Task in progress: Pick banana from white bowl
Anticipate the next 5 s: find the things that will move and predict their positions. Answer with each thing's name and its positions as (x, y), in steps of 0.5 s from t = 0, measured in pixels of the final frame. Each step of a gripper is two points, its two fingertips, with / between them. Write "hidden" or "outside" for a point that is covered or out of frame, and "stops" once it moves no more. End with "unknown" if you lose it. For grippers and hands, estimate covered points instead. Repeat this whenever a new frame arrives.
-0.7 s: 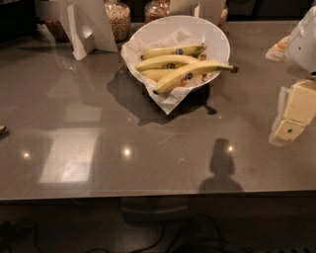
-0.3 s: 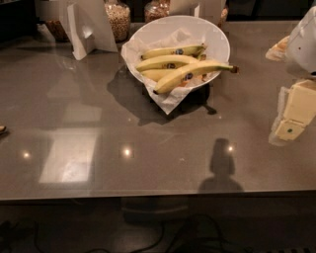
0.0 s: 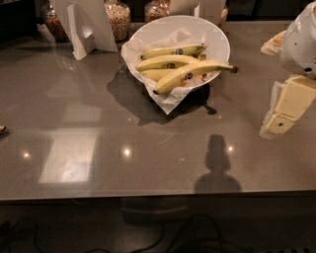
robot gripper: (265, 135)/(263, 49) (244, 122)/(248, 41) (226, 107)/(233, 37) (212, 89)/(219, 40) (203, 78)/(209, 40) (195, 74)/(200, 37) (189, 76)/(193, 41) (184, 81)/(187, 48) (184, 85)/(187, 54) (184, 86)/(188, 58) (186, 83)/(189, 59)

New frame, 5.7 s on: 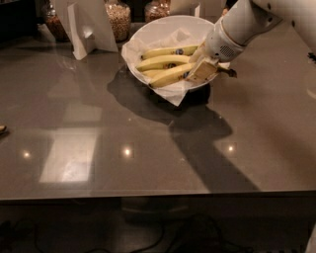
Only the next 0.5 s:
robot gripper: (188, 79)/(191, 61) (194, 73)/(195, 56)

